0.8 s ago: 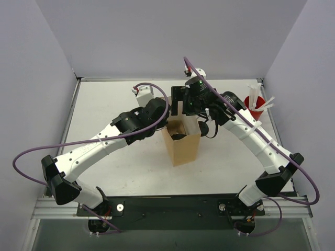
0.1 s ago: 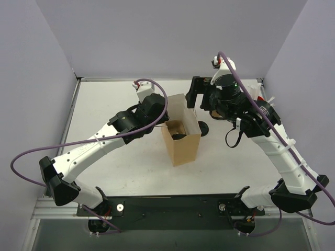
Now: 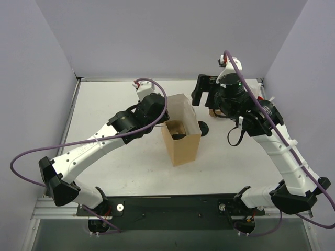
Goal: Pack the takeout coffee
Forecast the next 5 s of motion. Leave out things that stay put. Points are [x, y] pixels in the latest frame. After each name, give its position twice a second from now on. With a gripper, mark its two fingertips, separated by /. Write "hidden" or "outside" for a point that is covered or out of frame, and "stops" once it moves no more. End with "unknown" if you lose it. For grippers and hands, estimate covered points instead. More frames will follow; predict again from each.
white wrapped straw: [254, 102] hidden hidden hidden hidden [254, 102] [256, 98] [247, 87] [221, 84] [194, 100] [188, 125]
left gripper: [163, 122]/[167, 119] [162, 120]/[165, 116] [162, 116]/[165, 112] [159, 112]/[163, 107] [158, 110]/[162, 104] [158, 109]/[162, 102] [156, 107]/[161, 100] [154, 106]/[159, 99] [147, 105]/[151, 99] [138, 105]/[142, 98] [137, 105]/[141, 98]
right gripper: [195, 105]/[209, 108] [213, 104]/[225, 107] [234, 101]/[245, 105] [247, 103]/[255, 105] [250, 106]/[255, 107] [251, 103]/[254, 104] [257, 95]/[259, 96] [255, 87]/[256, 90] [236, 86]/[236, 90] [208, 99]/[208, 103] [192, 114]/[199, 114]

